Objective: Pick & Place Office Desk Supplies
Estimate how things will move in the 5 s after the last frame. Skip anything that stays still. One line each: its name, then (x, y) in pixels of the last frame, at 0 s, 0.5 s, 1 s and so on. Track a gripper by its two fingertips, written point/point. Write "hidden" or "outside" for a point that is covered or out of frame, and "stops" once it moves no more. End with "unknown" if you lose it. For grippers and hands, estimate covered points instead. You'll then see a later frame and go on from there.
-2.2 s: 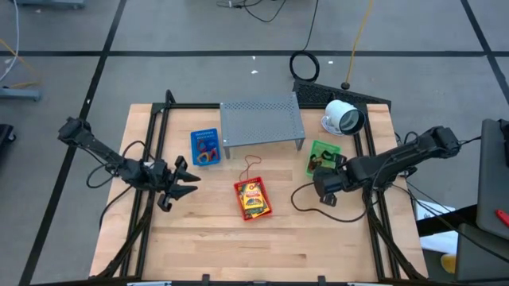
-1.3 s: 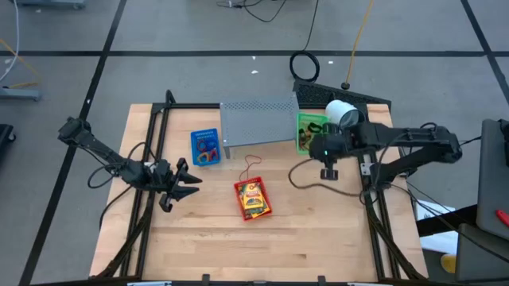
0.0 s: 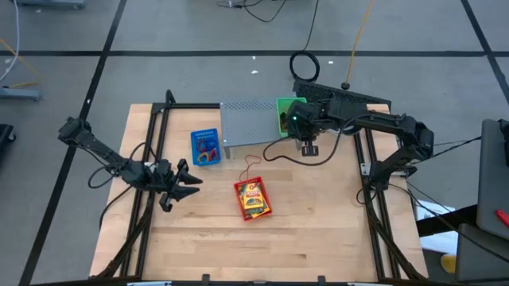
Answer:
robot's left gripper: (202, 183)/(199, 191) (202, 183)/(199, 191) (202, 183)/(199, 191) (203, 184)/(200, 191) (202, 183)/(199, 191) (197, 182)/(193, 191) (197, 159)/(199, 169) (200, 156)/(202, 164) (200, 158)/(202, 165) (199, 162)/(200, 169) (200, 165)/(200, 165)
robot's right gripper: (299, 135)/(299, 135) (296, 134)/(296, 134) (295, 134)/(295, 133) (295, 131)/(296, 124) (300, 138)/(300, 129) (283, 188)/(281, 179) (267, 217)/(266, 208) (266, 207)/(268, 199) stops

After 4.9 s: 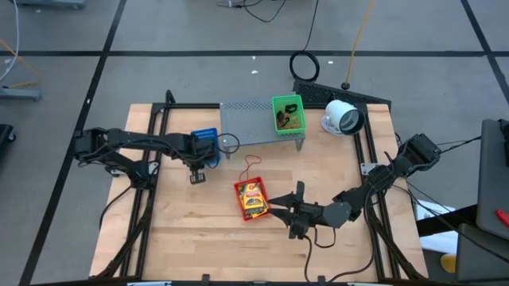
blue plastic basket: (205, 146) (204, 139) (206, 129) (215, 123) (221, 122) (226, 122) (229, 122) stops
robot's left gripper: (200, 165)/(200, 165) (198, 159)/(198, 159) (201, 149)/(201, 149) (208, 143)/(208, 143) (215, 139)/(215, 139) (220, 139)/(220, 139) (224, 139)/(224, 139) stops

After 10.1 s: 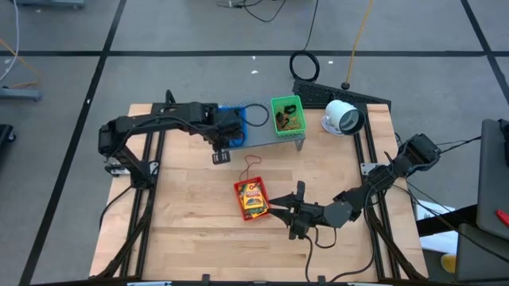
robot's left gripper: (226, 142)/(226, 144) (228, 140)/(228, 144) (229, 132)/(231, 144) (228, 128)/(231, 142) (234, 129)/(238, 142) (247, 145)/(249, 158) (236, 211)/(236, 228) (237, 210)/(238, 226) (236, 196)/(239, 212) stops
robot's right gripper: (267, 209)/(268, 202) (267, 209)/(268, 202) (267, 209)/(268, 202) (267, 209)/(268, 202) (267, 209)/(268, 202) (277, 200)/(280, 194) (296, 234)/(298, 227) (275, 226)/(274, 218) (262, 223)/(261, 216) (261, 221)/(260, 215) (259, 209)/(259, 209)

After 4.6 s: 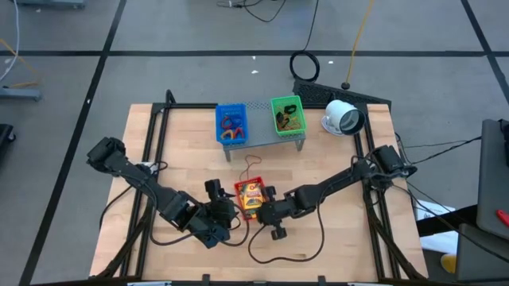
red basket with crayon boxes: (253, 199) (255, 193) (261, 192) (270, 195) (273, 198) (271, 202) stops
robot's left gripper: (236, 196)/(239, 212) (235, 198)/(239, 213) (235, 199)/(239, 214) (236, 201)/(238, 217) (236, 204)/(237, 220) (237, 203)/(238, 219) (239, 179)/(244, 191) (234, 174)/(242, 182) (238, 177)/(246, 185) (244, 179)/(249, 185) (248, 187)/(248, 187)
robot's right gripper: (260, 219)/(260, 215) (260, 208)/(260, 208) (266, 205)/(266, 205) (273, 209)/(273, 209) (276, 219)/(276, 218) (275, 227)/(274, 216) (276, 197)/(279, 184) (286, 189)/(290, 177) (288, 183)/(293, 171) (288, 184)/(293, 173) (290, 181)/(295, 170)

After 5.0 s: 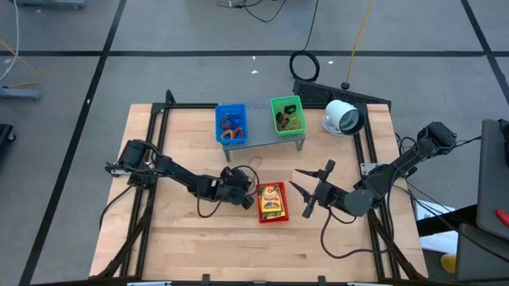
red rubber band: (252, 169) (247, 186) (248, 183) (257, 148) (266, 114) (283, 115) (283, 119) stops
robot's left gripper: (248, 187)/(248, 187) (251, 194)/(251, 194) (254, 182)/(254, 182) (265, 140)/(265, 140) (269, 109)/(269, 109) (285, 107)/(285, 107) (282, 106)/(283, 109) (277, 123)/(277, 132) (244, 177)/(245, 188) (233, 202)/(235, 212) (235, 194)/(237, 204)
robot's right gripper: (290, 181)/(295, 170) (291, 178)/(297, 168) (291, 178)/(297, 168) (291, 178)/(297, 169) (291, 178)/(297, 168) (291, 178)/(297, 169) (290, 183)/(295, 172) (287, 201)/(288, 190) (288, 215)/(287, 204) (278, 228)/(276, 217) (277, 224)/(276, 215)

